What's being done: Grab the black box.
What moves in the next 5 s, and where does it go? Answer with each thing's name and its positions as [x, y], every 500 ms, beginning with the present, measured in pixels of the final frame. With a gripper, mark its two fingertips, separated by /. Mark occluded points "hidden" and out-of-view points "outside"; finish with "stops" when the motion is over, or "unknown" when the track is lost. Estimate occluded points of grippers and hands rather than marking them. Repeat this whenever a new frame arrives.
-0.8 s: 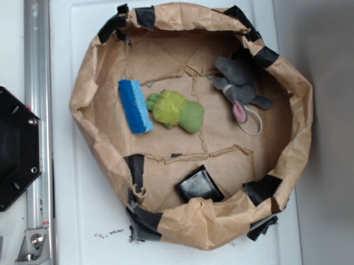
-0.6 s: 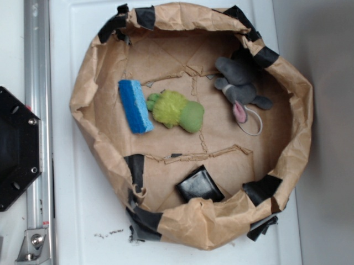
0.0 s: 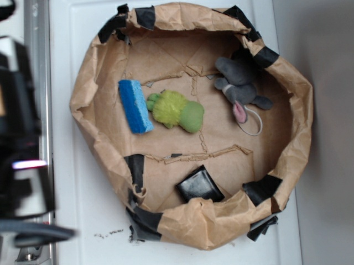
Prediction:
black box: [200, 189] [200, 189] [200, 189] [200, 189] [200, 190] [201, 192] [202, 194] [206, 197] hidden hidden hidden
robot gripper: outside [130, 183]/[161, 178] [145, 176]/[174, 169] [160, 169]/[186, 160] [172, 170]/[197, 160] [180, 184]/[203, 175] [188, 198]/[209, 189] [196, 202]/[217, 194] [201, 211]/[221, 204] [203, 208]/[223, 203] [204, 195]/[225, 192]

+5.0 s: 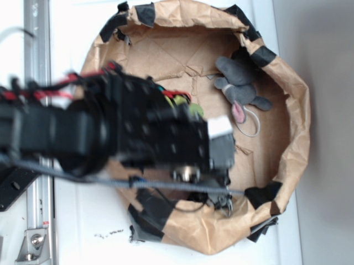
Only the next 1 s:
robot gripper: [204, 195]/[225, 192] [201, 177]/[223, 172] [198, 159]/[222, 153]

